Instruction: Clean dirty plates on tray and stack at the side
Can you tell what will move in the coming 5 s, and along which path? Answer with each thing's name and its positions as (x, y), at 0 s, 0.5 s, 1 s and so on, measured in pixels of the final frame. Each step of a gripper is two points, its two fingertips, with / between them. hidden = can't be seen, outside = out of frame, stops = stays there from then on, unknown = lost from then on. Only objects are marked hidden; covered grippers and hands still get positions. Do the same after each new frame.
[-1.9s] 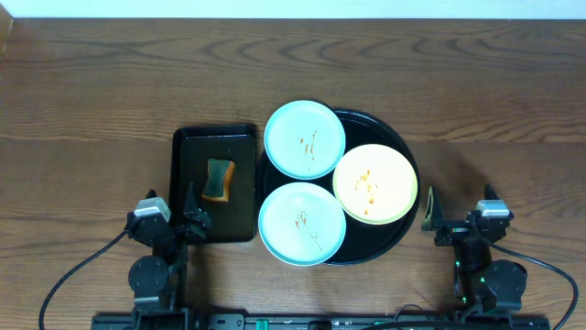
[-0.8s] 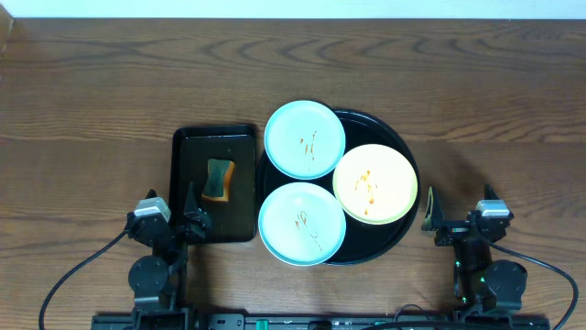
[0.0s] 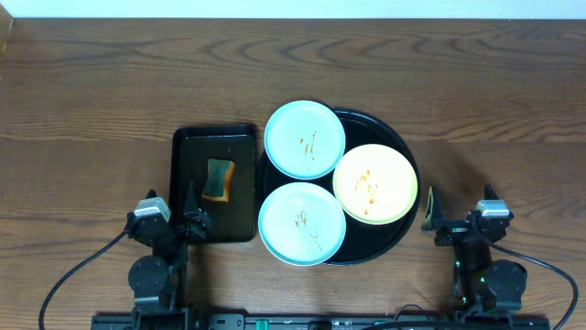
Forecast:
robot's left gripper: (153, 194)/(189, 185) (153, 194)/(189, 185) (153, 194)/(189, 185) (155, 198)/(190, 188) (148, 185)/(186, 172) (160, 181)/(197, 170) (164, 151)/(199, 141) (202, 173)/(228, 170) (207, 179)/(229, 178) (213, 179)/(222, 178) (214, 181)/(222, 180)
robot's right gripper: (433, 188)/(483, 187) (433, 188)/(483, 187) (433, 187)/(484, 187) (429, 191)/(478, 190) (419, 183)/(464, 182) (407, 177)/(449, 178) (404, 179)/(444, 180) stops

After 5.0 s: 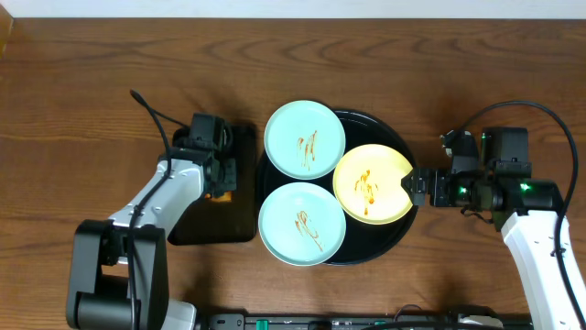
orange and green sponge: (220, 182) (220, 183) (221, 174) (221, 183) (220, 170) (220, 169) (220, 169) (220, 169) (220, 169) (220, 169) (220, 138)
robot's left gripper: (214, 181)/(222, 180) (216, 185)/(218, 185) (214, 175)/(216, 174) (216, 186)/(218, 185) (210, 169)/(212, 169) (210, 169)/(212, 169) (210, 169)/(212, 169) (210, 170)/(212, 170) (210, 170)/(212, 170) (210, 170)/(212, 170) (216, 144)/(218, 144)
robot's right gripper: (403, 182)/(443, 183) (403, 181)/(443, 183) (404, 179)/(444, 180) (407, 172)/(448, 173) (407, 173)/(434, 174) (408, 186)/(421, 188) (403, 197)/(415, 200) (400, 201)/(412, 206) (398, 204)/(408, 209) (403, 202)/(405, 203) (404, 200)/(404, 200)

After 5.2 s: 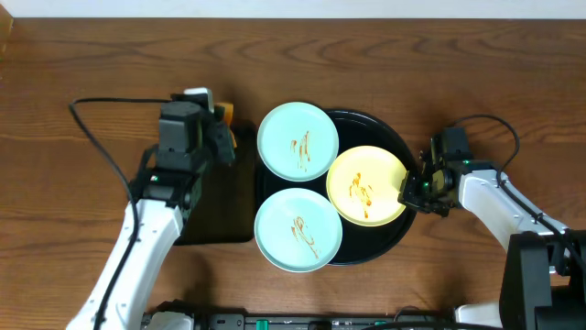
orange and green sponge: (221, 126) (208, 101) (199, 80) (199, 76) (203, 93) (223, 148) (225, 168) (229, 169) (268, 165) (342, 169) (372, 188)
robot's left gripper: (214, 126)/(216, 126) (201, 110)/(203, 110) (193, 82)/(195, 82) (192, 80)/(194, 80) (199, 100)/(201, 100) (215, 151)/(216, 151) (217, 167)/(219, 167) (217, 169)/(219, 169) (245, 146)/(246, 146) (346, 157)/(347, 157) (377, 203)/(378, 203)

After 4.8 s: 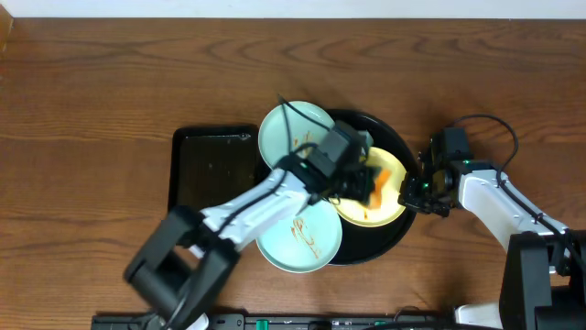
orange and green sponge: (376, 188) (366, 187) (356, 186) (357, 178) (330, 165) (275, 162) (259, 162) stops
yellow plate: (368, 187) (368, 187) (368, 188) (369, 188) (365, 187) (362, 183) (372, 188) (381, 194) (382, 185) (381, 162) (383, 144)
robot's left gripper: (371, 184)/(372, 185) (369, 198)/(370, 198) (341, 187)/(342, 188) (356, 164)/(357, 164) (330, 171)/(331, 171) (265, 159)/(266, 159) (248, 159)/(249, 159) stops
robot's right gripper: (403, 202)/(403, 202) (403, 202)/(403, 202) (403, 203)/(403, 203) (403, 204)/(403, 204) (403, 202)/(403, 202) (397, 181)/(397, 181) (423, 189)/(423, 189) (423, 183)/(423, 183) (436, 179)/(436, 179) (427, 143)/(427, 143) (410, 130)/(410, 130)

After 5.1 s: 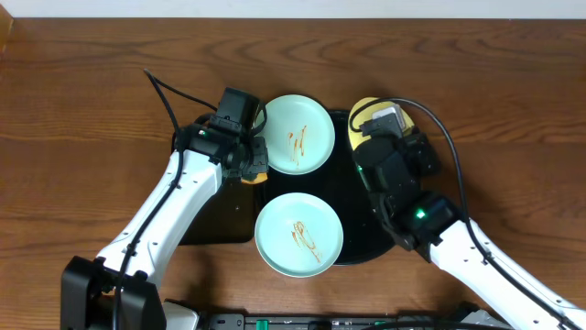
orange and green sponge: (255, 163) (254, 165) (254, 165) (254, 165) (254, 165) (254, 165) (254, 165) (257, 165) (299, 166) (328, 176) (337, 185)
yellow plate: (384, 140) (437, 136) (478, 154) (485, 164) stops
light blue plate: (299, 235) (299, 235) (299, 235) (299, 235) (299, 235) (299, 235) (299, 235) (313, 221) (335, 206) (343, 203) (345, 202)
robot's left gripper: (247, 161)/(249, 161) (246, 163)/(248, 163) (246, 164)/(248, 163) (246, 164)/(248, 164) (246, 164)/(248, 163) (246, 164)/(248, 164) (246, 164)/(248, 164) (248, 164)/(249, 164) (293, 161)/(294, 161) (355, 198)/(356, 199) (343, 198)/(345, 198)
robot's right gripper: (414, 129)/(414, 129) (477, 141)/(477, 141) (530, 175)/(530, 175) (489, 153)/(518, 176) (412, 171)/(447, 184) (345, 217)/(368, 213) (334, 231)/(347, 230) (341, 226)/(341, 226) (379, 203)/(379, 203) (383, 202)/(383, 202) (385, 202)/(385, 202)

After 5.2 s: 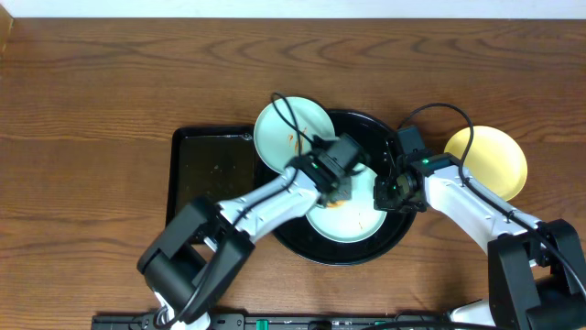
orange and green sponge: (340, 188) (350, 196) (360, 203) (351, 205) (320, 193) (283, 175) (234, 158) (223, 164) (226, 172) stops
light blue plate: (346, 202) (346, 202) (347, 202) (347, 202) (347, 201) (347, 199) (361, 168) (376, 161) (395, 150) (431, 150) (463, 159)
robot's left gripper: (326, 183)/(328, 183) (351, 202)/(353, 202) (355, 203)/(356, 202) (350, 208)/(352, 208) (308, 179)/(309, 179) (271, 170)/(273, 170) (214, 156)/(215, 155) (214, 161)/(215, 161) (217, 169)/(219, 169) stops
robot's right gripper: (385, 202)/(385, 202) (385, 203)/(385, 203) (386, 204)/(386, 204) (386, 204)/(386, 204) (384, 204)/(384, 204) (386, 199)/(386, 199) (408, 158)/(408, 158) (425, 146)/(425, 146) (427, 135)/(427, 135) (473, 137)/(473, 137) (526, 159)/(526, 159)

